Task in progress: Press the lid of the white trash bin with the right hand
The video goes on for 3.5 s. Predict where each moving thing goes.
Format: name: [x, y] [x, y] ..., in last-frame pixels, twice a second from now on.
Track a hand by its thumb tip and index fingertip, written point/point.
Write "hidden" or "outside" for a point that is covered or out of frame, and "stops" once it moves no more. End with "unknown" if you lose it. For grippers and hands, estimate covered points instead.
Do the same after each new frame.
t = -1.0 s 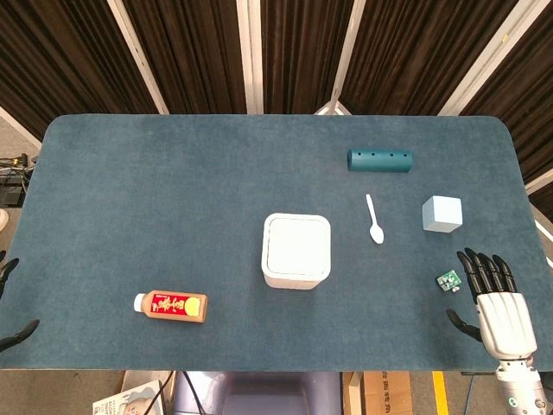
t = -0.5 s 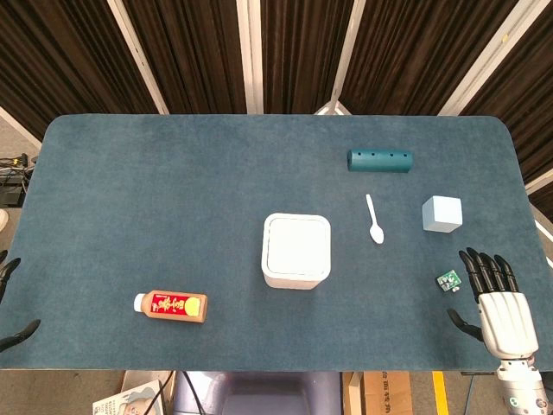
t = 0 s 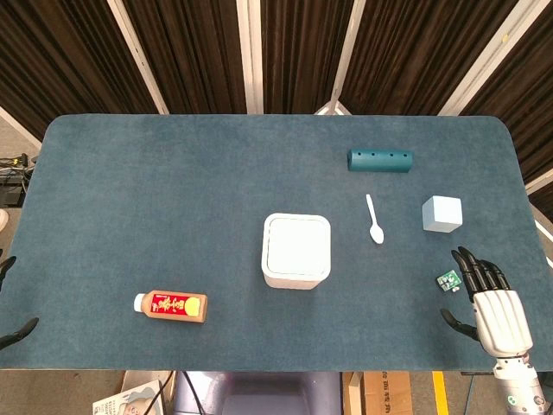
left robot hand: [38, 318]/[16, 257] [35, 316]/[10, 255] [33, 315]/[7, 254] [31, 314]/[3, 254] [28, 313]/[0, 253] [25, 312]/[0, 252] [23, 312]/[0, 252] [21, 310]/[0, 251]
right robot hand: [442, 310]/[452, 251] [412, 280]/[410, 221] [375, 269]/[349, 230] [347, 283]/[317, 251] [337, 284]/[308, 256] [335, 286]/[309, 261] [345, 284]/[324, 253] [388, 271]/[382, 216]

